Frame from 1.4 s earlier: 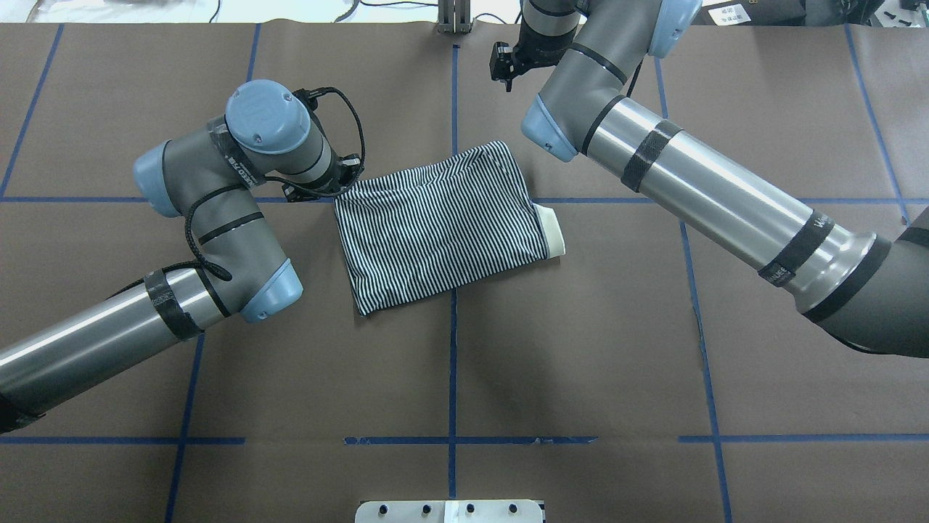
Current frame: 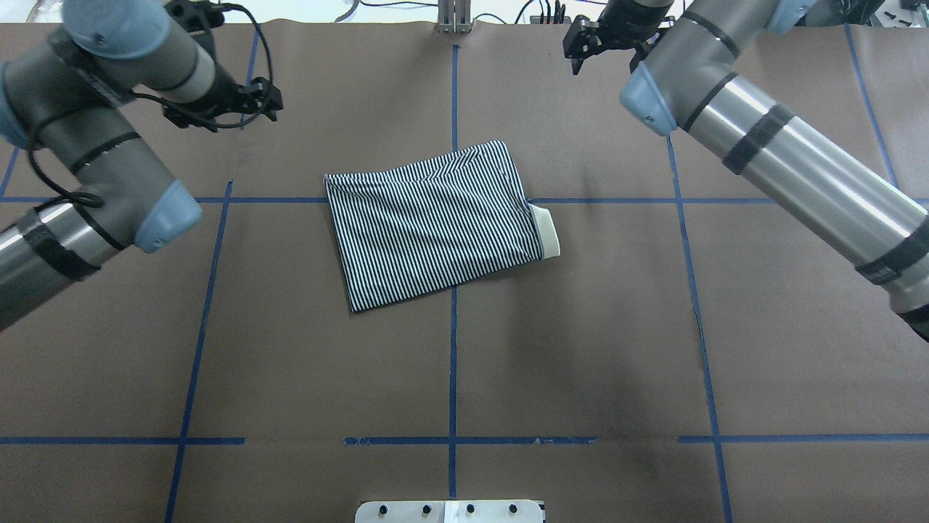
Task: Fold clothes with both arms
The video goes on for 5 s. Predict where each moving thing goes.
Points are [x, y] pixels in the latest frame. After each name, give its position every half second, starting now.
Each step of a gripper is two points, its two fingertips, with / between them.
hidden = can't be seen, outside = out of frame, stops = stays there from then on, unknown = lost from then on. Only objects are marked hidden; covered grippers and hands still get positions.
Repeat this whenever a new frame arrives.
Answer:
robot's left gripper: [208, 125]/[263, 116] [10, 103]/[72, 110] outside outside outside outside outside outside outside stops
robot's right gripper: [582, 71]/[635, 70] [770, 85]/[827, 74] outside outside outside outside outside outside stops

